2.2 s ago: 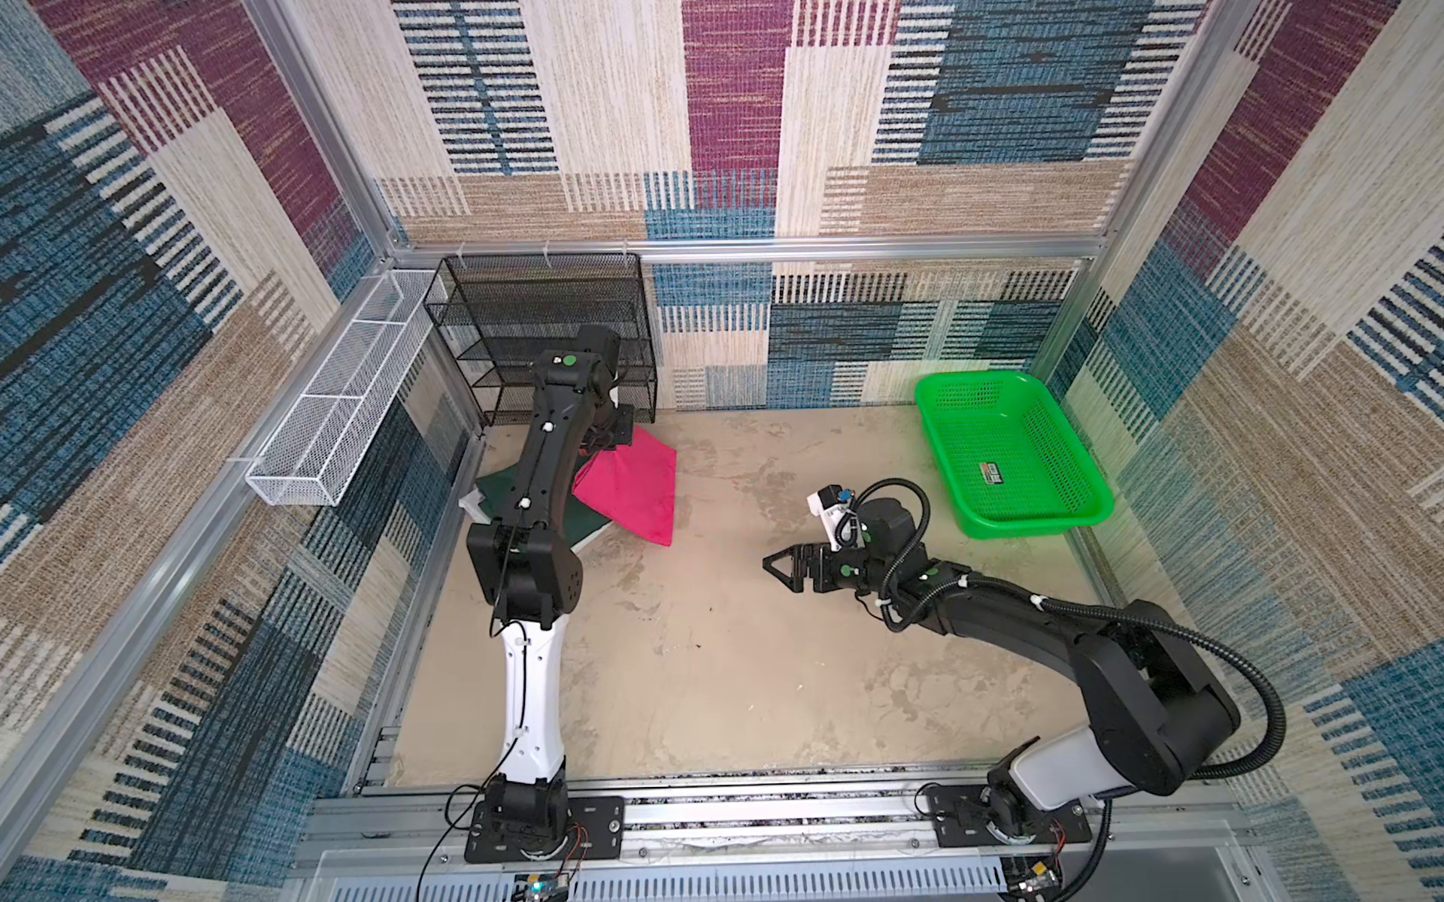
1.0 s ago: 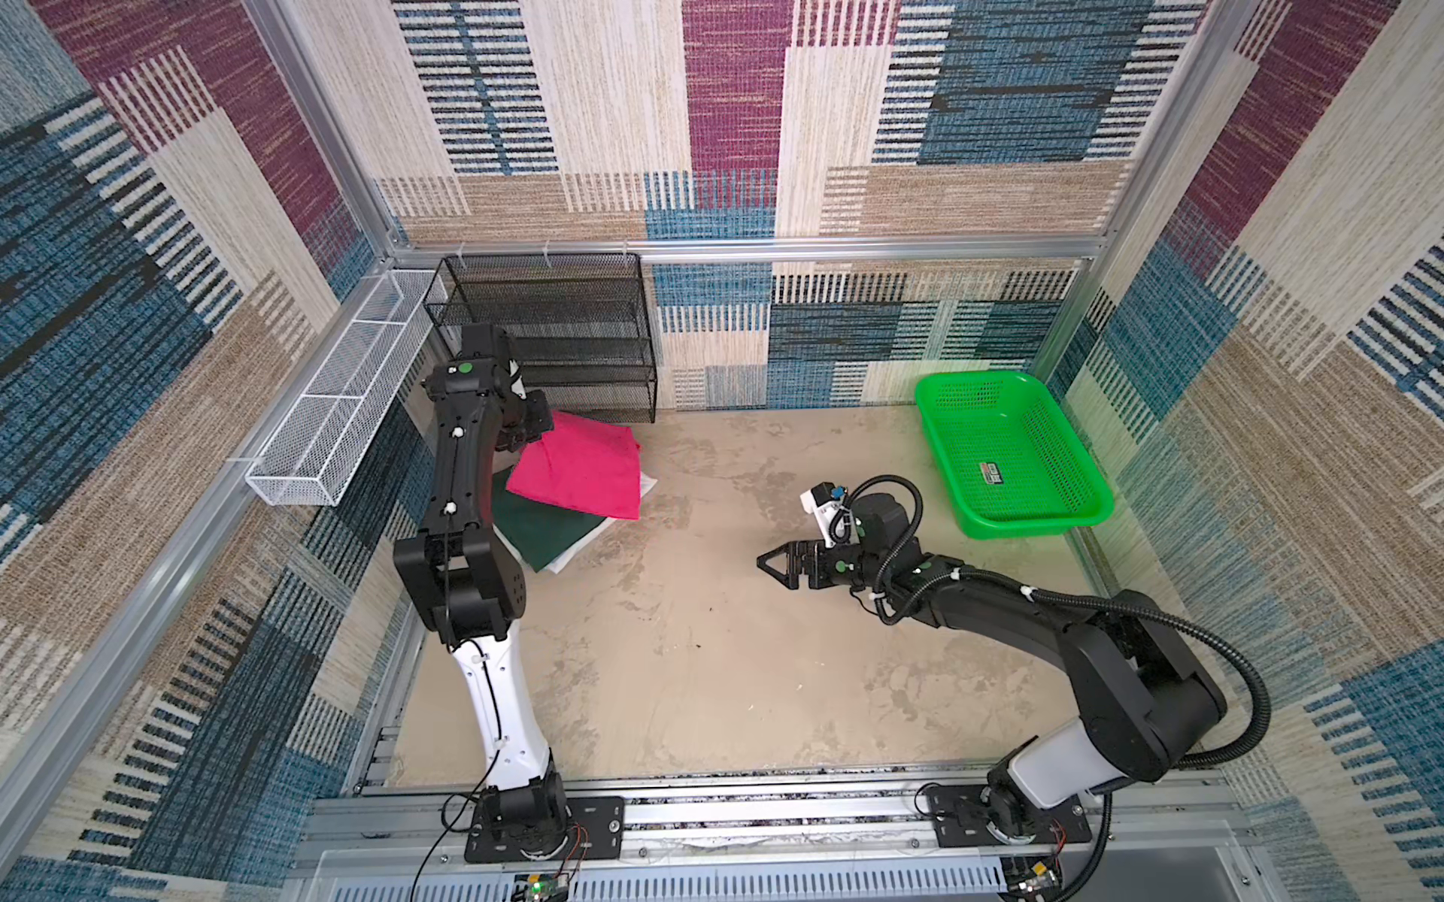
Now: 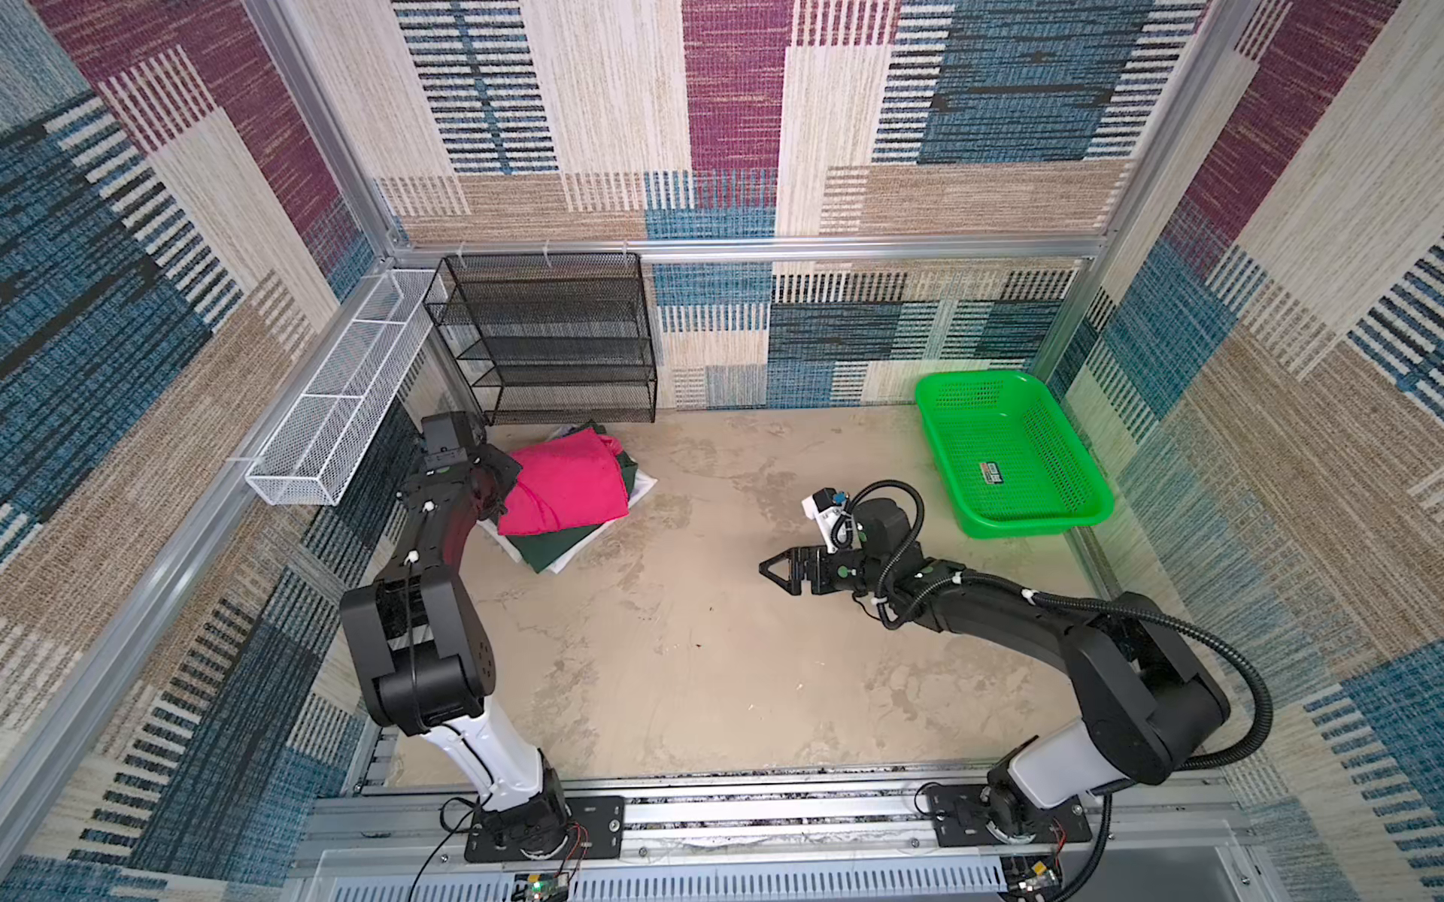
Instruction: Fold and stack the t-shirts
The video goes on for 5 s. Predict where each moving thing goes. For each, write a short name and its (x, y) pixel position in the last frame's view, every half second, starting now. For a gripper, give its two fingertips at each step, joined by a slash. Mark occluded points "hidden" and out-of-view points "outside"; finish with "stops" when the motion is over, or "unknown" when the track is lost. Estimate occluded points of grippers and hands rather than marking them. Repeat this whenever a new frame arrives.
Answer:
left gripper: (514, 476)/(501, 496) (541, 492)/(527, 509) (568, 509)/(552, 522) (608, 512)/(593, 522) (660, 502)/(646, 512) (674, 504)/(660, 515) (675, 509)/(661, 520) (669, 492)/(655, 503) (653, 474)/(637, 485) (601, 481)/(583, 494) (548, 488)/(530, 507)
right gripper: (758, 564)/(760, 571) (757, 569)/(759, 576) (756, 575)/(759, 581) (755, 578)/(757, 585) (754, 579)/(756, 586) (752, 581)/(754, 588) (750, 582)/(752, 589) stops

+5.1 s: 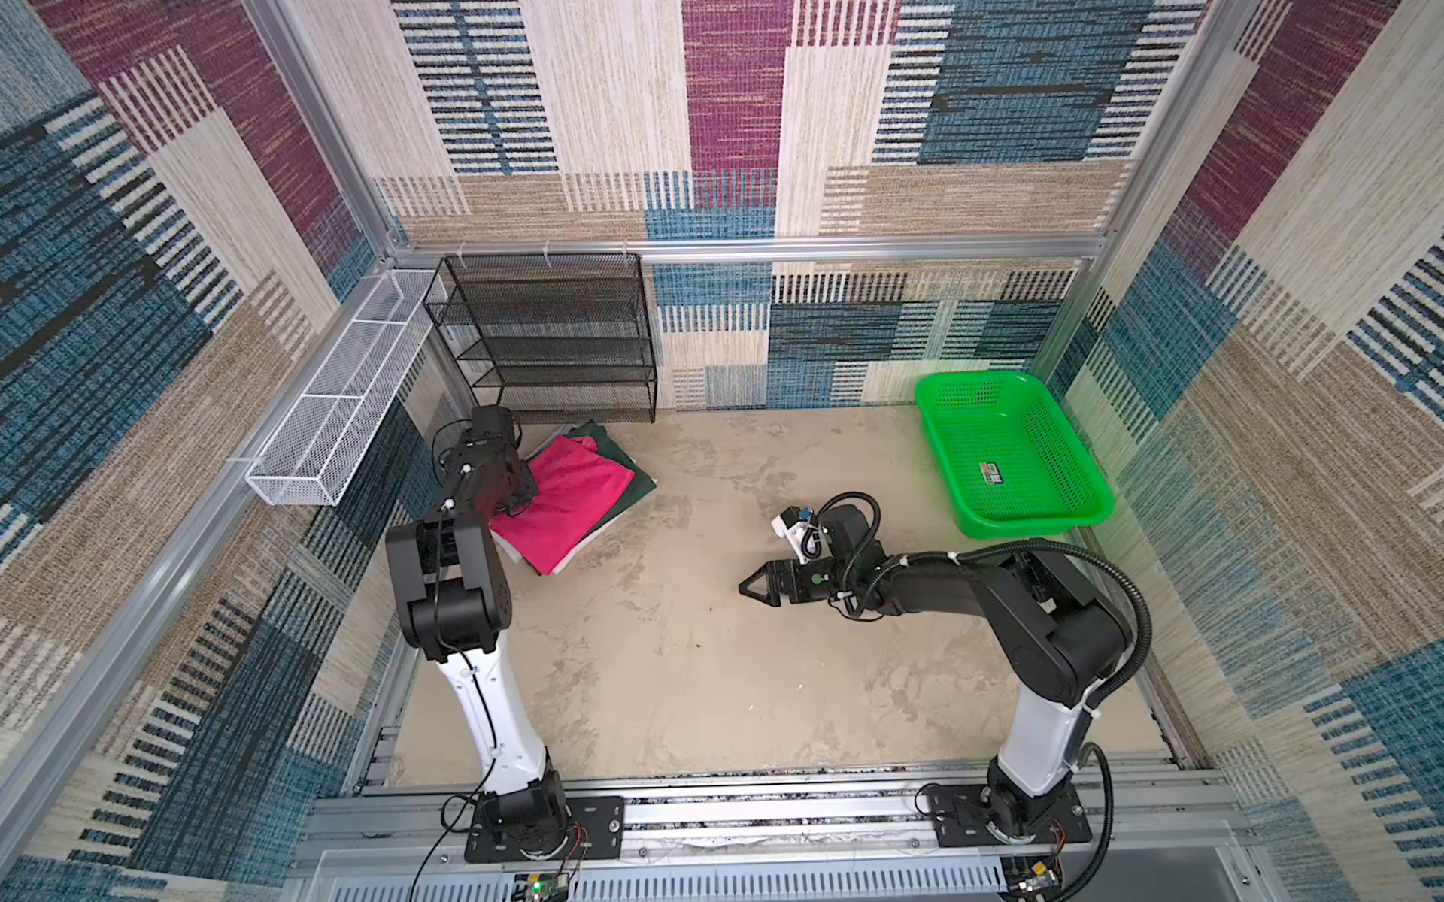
left gripper: (537, 489)/(519, 510) (538, 501)/(520, 520) (557, 509)/(539, 527) (593, 475)/(575, 491) (636, 471)/(618, 487) (609, 510)/(589, 523) (599, 497)/(576, 512) (592, 497)/(571, 511) (586, 552)/(567, 557) (586, 575)/(568, 576) (594, 553)/(574, 557)
right gripper: (738, 586)/(740, 593) (736, 583)/(739, 590) (738, 580)/(740, 587) (739, 575)/(741, 581) (742, 573)/(745, 580) (772, 557)/(774, 564) (786, 569)/(788, 576) (818, 560)/(820, 566) (894, 546)/(886, 575) (936, 538)/(922, 582) (935, 533)/(926, 579)

